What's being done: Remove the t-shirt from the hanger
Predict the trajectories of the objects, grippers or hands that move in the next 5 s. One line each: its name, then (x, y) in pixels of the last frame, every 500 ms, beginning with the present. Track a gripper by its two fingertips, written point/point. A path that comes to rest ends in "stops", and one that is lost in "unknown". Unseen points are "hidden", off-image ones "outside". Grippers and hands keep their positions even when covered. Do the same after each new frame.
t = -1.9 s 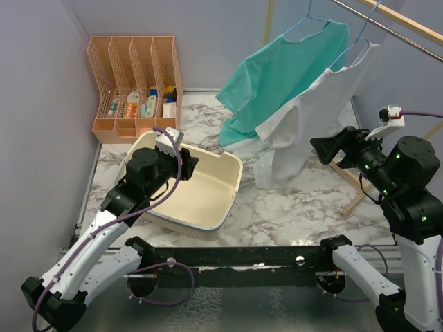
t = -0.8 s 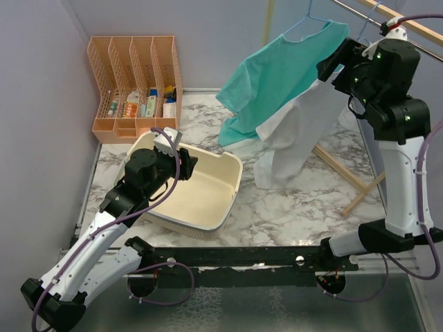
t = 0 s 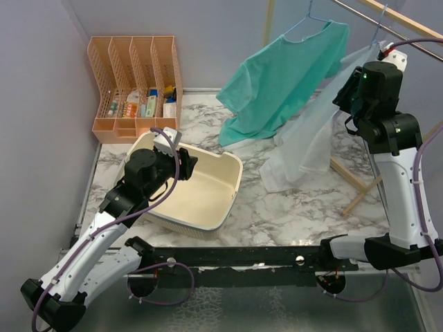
white t-shirt: (314, 129) (314, 140) (315, 141) (314, 135) (315, 134) (316, 133) (320, 129) (324, 128) (318, 160) (306, 187) (302, 197)
blue wire hanger: (360, 69) (367, 70) (363, 66) (355, 66) (356, 68) (356, 67) (360, 66) (362, 66) (322, 98) (295, 152) (285, 171)
robot's left gripper: (185, 153)/(197, 157) (185, 152)/(197, 157) (185, 152)/(196, 157) (186, 153)/(197, 157) (186, 153)/(198, 157) (187, 153)/(198, 157) (186, 153)/(198, 157) (187, 152)/(199, 158) (207, 138)/(221, 151) (247, 113)/(249, 135) (271, 139)/(264, 159)
robot's right gripper: (343, 91)/(352, 95) (350, 86)/(359, 89) (351, 73)/(364, 78) (343, 76)/(354, 80) (355, 73)/(356, 73) (352, 75)/(353, 75) (362, 66)/(362, 66) (363, 68)/(363, 68) (329, 113)/(329, 113) (295, 171)/(295, 171) (294, 172)/(294, 172)

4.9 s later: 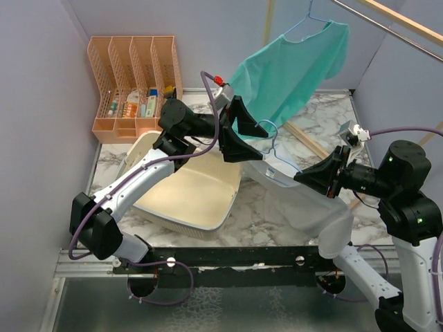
white t-shirt: (302, 197) (302, 199) (296, 194) (280, 179) (278, 172) (288, 176) (291, 184) (291, 181) (286, 177) (269, 174) (263, 181)
blue wire hanger: (285, 171) (284, 169) (280, 164) (272, 146) (266, 137) (261, 139) (262, 146) (284, 127) (309, 106) (321, 98) (299, 137)
robot's left gripper: (269, 135)/(264, 154) (278, 148)/(271, 162) (275, 154)/(275, 154) (275, 128)/(275, 128) (270, 119)/(270, 119) (260, 127)/(260, 127) (242, 141)/(242, 141) (249, 124)/(249, 124) (291, 93)/(291, 93) (298, 88)/(298, 88) (287, 129)/(287, 129)
robot's right gripper: (295, 173)/(295, 173) (294, 171)/(294, 171) (295, 170)/(295, 169) (325, 169)/(341, 164) (349, 166)/(349, 166) (376, 172)/(376, 172) (374, 173)/(374, 173) (372, 177)/(372, 177) (359, 174)/(364, 176) (345, 171)/(366, 174) (337, 176)/(351, 165)

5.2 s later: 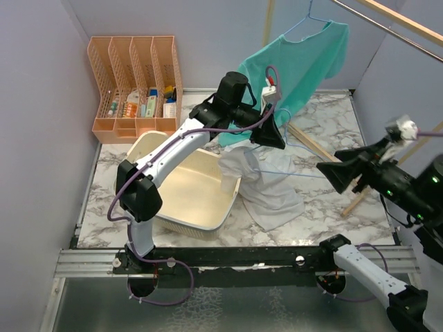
white t-shirt: (263, 185) (263, 186) (260, 184) (259, 176) (271, 164) (272, 177) (272, 181) (272, 179) (275, 175) (272, 179) (271, 180)
blue wire hanger: (287, 158) (287, 164) (290, 163) (307, 155) (340, 144) (316, 160) (307, 164) (311, 161) (326, 143) (310, 157) (335, 132)
robot's left gripper: (285, 145)/(285, 145) (279, 154)/(279, 154) (280, 152)/(280, 152) (303, 132)/(302, 132) (288, 112)/(298, 124) (230, 119)/(248, 138) (220, 139)/(236, 154) (223, 149)/(228, 154) (224, 150)/(229, 155) (223, 155)/(228, 160) (223, 157)/(228, 162)
robot's right gripper: (319, 160)/(334, 151) (305, 162)/(317, 156) (312, 165)/(318, 162) (329, 163)/(329, 163) (358, 159)/(358, 159) (322, 164)/(322, 164) (330, 161)/(330, 161) (316, 176)/(316, 176) (337, 153)/(337, 153) (316, 167)/(316, 167) (356, 136)/(356, 136)

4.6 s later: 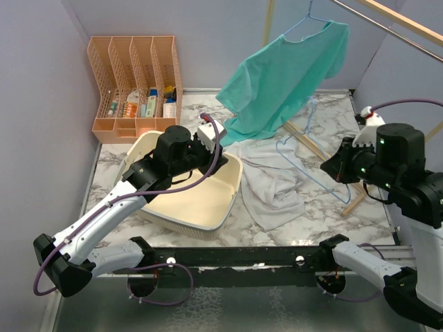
white t-shirt: (271, 180) (271, 180) (271, 180) (271, 180) (271, 180) (271, 180) (271, 180) (271, 180) (271, 181) (268, 176) (250, 128)
blue wire hanger: (314, 155) (341, 125) (368, 95) (379, 80) (382, 80) (380, 75) (389, 76) (389, 77) (385, 73) stops
robot's left gripper: (224, 155)/(228, 159) (223, 157)/(228, 162) (222, 158)/(227, 163) (223, 158)/(227, 163) (228, 157)/(238, 170) (271, 160)/(281, 174) (275, 175)/(287, 189) (276, 170)/(289, 186) (281, 182)/(281, 182) (274, 164)/(274, 164) (247, 94)/(248, 95)
robot's right gripper: (323, 164)/(323, 164) (365, 130)/(365, 130) (386, 106)/(386, 106) (363, 100)/(363, 100) (359, 106)/(389, 120) (387, 162)/(414, 165) (363, 171)/(390, 167) (364, 174)/(391, 168) (356, 174)/(383, 167) (328, 175)/(351, 162) (303, 179)/(320, 162)

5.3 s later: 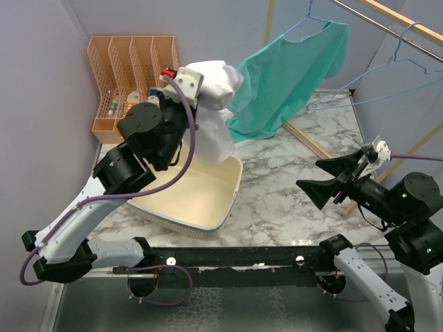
white t-shirt: (210, 114) (192, 181) (194, 193) stops
teal t-shirt: (279, 82) (279, 82) (279, 82) (279, 82) (279, 82) (279, 82) (284, 82) (287, 88) (284, 90) (284, 87) (287, 83)
robot's left gripper: (196, 89)/(196, 89) (175, 150)/(195, 158) (158, 151)/(184, 158) (155, 160)/(179, 166) (154, 164)/(177, 169) (157, 165)/(179, 170) (157, 165)/(178, 170) (161, 165)/(183, 171) stops
robot's right gripper: (298, 177)/(315, 160) (293, 174)/(309, 158) (283, 156)/(297, 141) (267, 88)/(281, 80) (254, 61)/(274, 67) (255, 49)/(275, 58) (252, 51)/(269, 59) (283, 62)/(297, 67) (286, 58)/(300, 63) (274, 55)/(291, 61) (276, 63)/(280, 65)

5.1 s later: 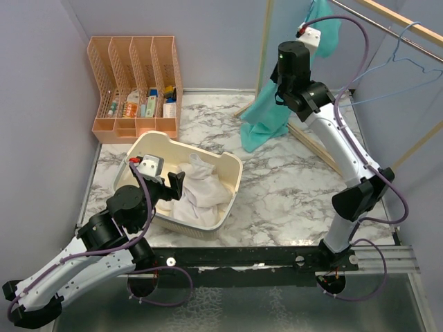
teal t-shirt: (287, 82) (283, 91) (286, 84) (283, 99) (280, 159) (287, 186) (285, 186) (283, 185) (278, 179) (274, 164) (280, 163)
blue wire hanger: (388, 75) (383, 72) (386, 74) (387, 75) (380, 75) (380, 75) (383, 78) (382, 77) stops
blue wire hanger: (303, 31) (308, 34) (308, 31) (287, 51) (285, 123) (283, 155) (282, 158) (282, 156) (278, 146) (267, 128) (256, 121)
robot's left gripper: (163, 165)/(184, 172) (164, 166)/(185, 172) (165, 165)/(186, 172) (191, 166)/(209, 179) (232, 130)/(242, 145) (272, 126)/(277, 158) (276, 129)/(272, 153) (279, 144)/(279, 144) (273, 135)/(273, 135) (261, 115)/(261, 115) (246, 110)/(246, 110)
robot's right gripper: (280, 65)/(282, 66) (302, 61)/(302, 61) (307, 60)/(307, 60) (298, 99)/(298, 99) (314, 158)/(314, 158) (312, 190)/(312, 190) (314, 193)/(315, 193) (314, 194)/(314, 193) (312, 197)/(323, 186) (330, 190)/(330, 190) (362, 185)/(362, 185)

